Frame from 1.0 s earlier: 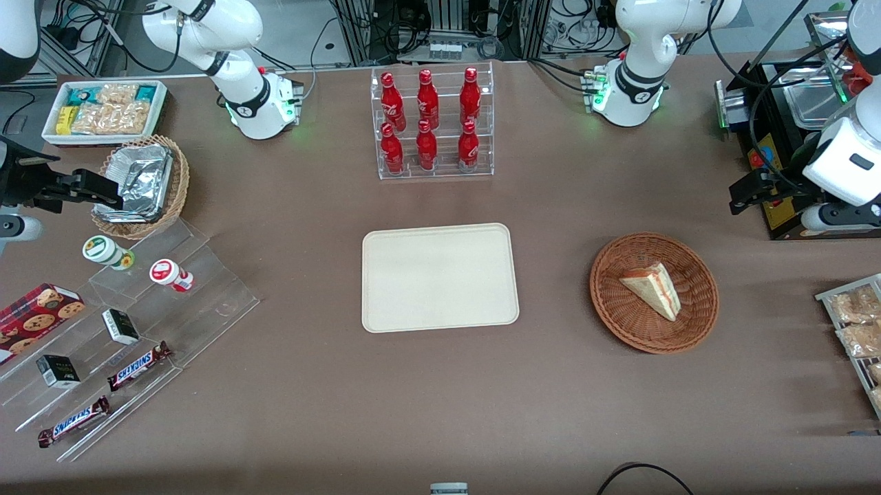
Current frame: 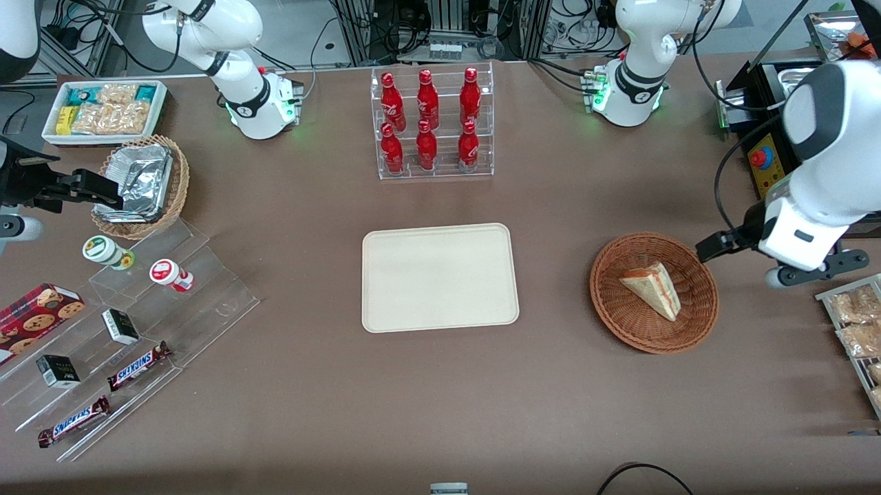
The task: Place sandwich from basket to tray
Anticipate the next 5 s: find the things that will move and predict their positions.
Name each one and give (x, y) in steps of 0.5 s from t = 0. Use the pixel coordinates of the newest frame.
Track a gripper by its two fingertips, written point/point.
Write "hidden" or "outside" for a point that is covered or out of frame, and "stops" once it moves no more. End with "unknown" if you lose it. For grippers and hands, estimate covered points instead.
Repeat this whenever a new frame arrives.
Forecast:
triangular sandwich: (654, 290) (654, 290) (654, 290) (654, 290) (654, 290) (653, 290) (643, 284) (573, 286) (489, 292) (444, 284) (435, 280)
gripper: (701, 259)/(747, 246) (671, 284)/(703, 262) (656, 283)/(684, 261) (648, 293)/(675, 270) (644, 294)/(668, 272) (644, 288)/(654, 280) (642, 274)/(647, 271) (569, 269)/(575, 267) (478, 272)/(485, 272) (439, 266)/(445, 266) (435, 264)/(441, 265)

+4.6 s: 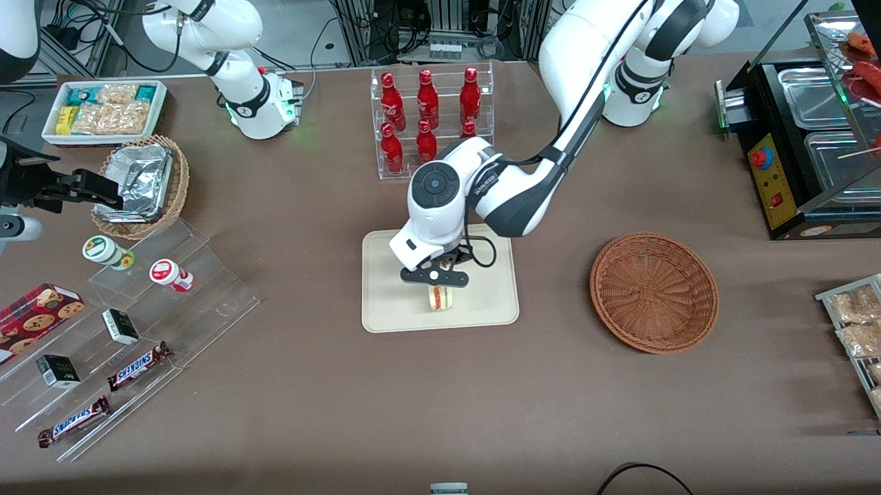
gripper: (438, 264)/(444, 265) (434, 265)/(440, 265) (428, 264)/(434, 264) (425, 258)/(430, 258) (416, 259)/(439, 260) (429, 275)/(470, 270) (505, 284)/(551, 271) (610, 265)/(662, 256) (704, 218)/(761, 215) (768, 190)/(826, 191) (747, 204)/(806, 206)

